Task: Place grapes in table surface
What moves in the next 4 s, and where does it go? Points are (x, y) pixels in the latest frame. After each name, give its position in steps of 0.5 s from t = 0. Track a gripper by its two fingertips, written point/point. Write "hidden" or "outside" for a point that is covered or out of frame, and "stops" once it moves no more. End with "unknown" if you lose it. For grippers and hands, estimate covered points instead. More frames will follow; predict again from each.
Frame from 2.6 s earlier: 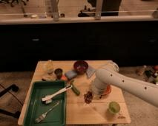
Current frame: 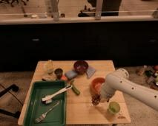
bunch of dark red grapes: (96, 100) (95, 100) (93, 101) (90, 102) (89, 103) (88, 103) (87, 104) (87, 105) (87, 105)
robot's right gripper: (99, 100)/(98, 97) (98, 100)/(98, 99) (96, 101)/(96, 100) (92, 103)/(91, 102) (90, 103)/(90, 102) (91, 108)/(88, 99) (93, 111)/(87, 95) (94, 111)/(88, 95) (95, 111)/(89, 94)

